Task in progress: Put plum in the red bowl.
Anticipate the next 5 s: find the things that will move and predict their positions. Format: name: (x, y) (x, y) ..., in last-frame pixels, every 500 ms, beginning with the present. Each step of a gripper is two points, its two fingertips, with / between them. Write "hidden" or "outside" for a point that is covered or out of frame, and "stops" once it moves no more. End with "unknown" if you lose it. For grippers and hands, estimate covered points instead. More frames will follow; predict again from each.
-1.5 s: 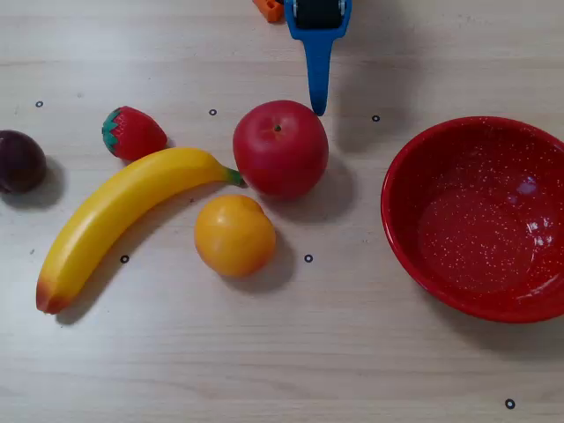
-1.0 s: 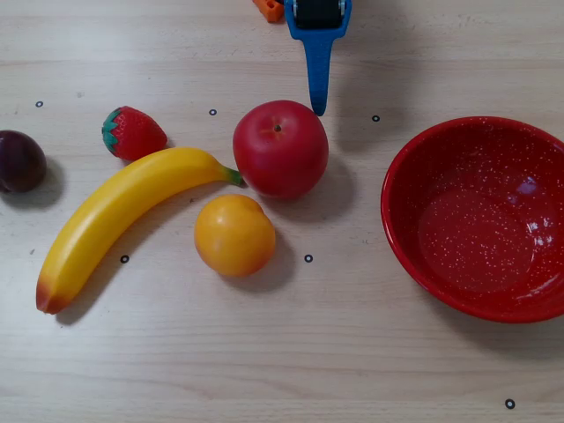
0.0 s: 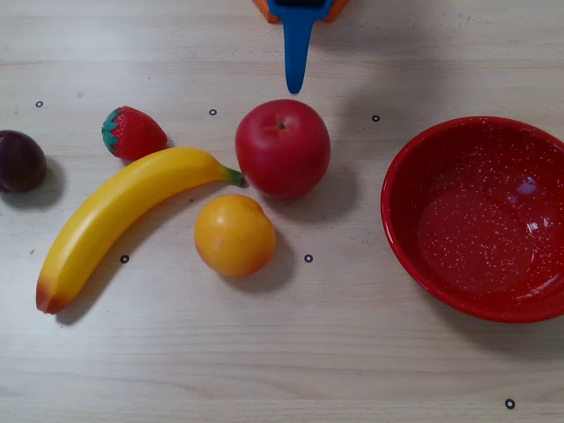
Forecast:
blue robot gripper: (294, 92)/(294, 87) outside outside outside outside outside (0, 137)/(9, 101) (0, 165)/(13, 115) (0, 197)/(20, 133) (0, 210)/(23, 141) (0, 217)/(26, 145)

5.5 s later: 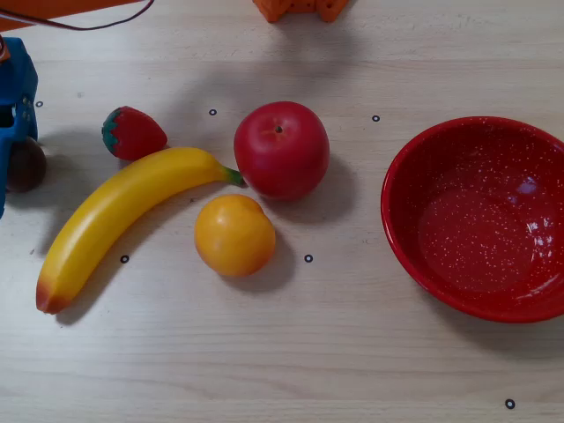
dark purple plum: (14, 162) (14, 162) (14, 162) (14, 162) (15, 159) (16, 156) (17, 137) (96, 75) (331, 18) (442, 106) (471, 207)
blue robot gripper: (0, 217)/(26, 145) (0, 213)/(24, 143) (0, 211)/(21, 143) (1, 212)/(21, 143) (4, 207)/(22, 142) (8, 201)/(22, 142) (4, 183)/(25, 123) (79, 122)/(103, 67) (339, 37)/(328, 16) (473, 141)/(424, 94) (519, 244)/(451, 177)

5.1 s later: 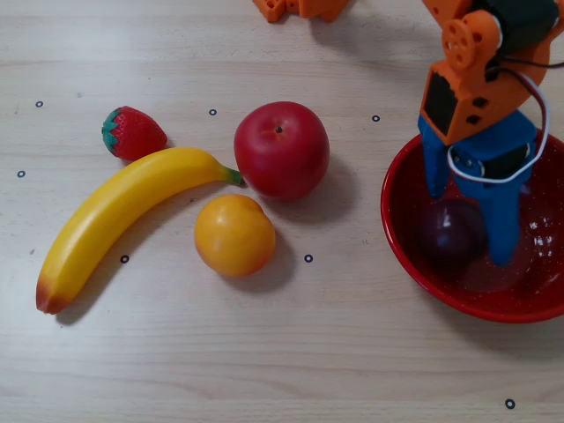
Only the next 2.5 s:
dark purple plum: (452, 232) (491, 271) (439, 228) (440, 227) stops
blue robot gripper: (501, 263)/(436, 196) (514, 211)/(455, 158) (353, 93)/(350, 57) (335, 100)/(332, 76) (316, 108)/(315, 94) (301, 115)/(300, 108)

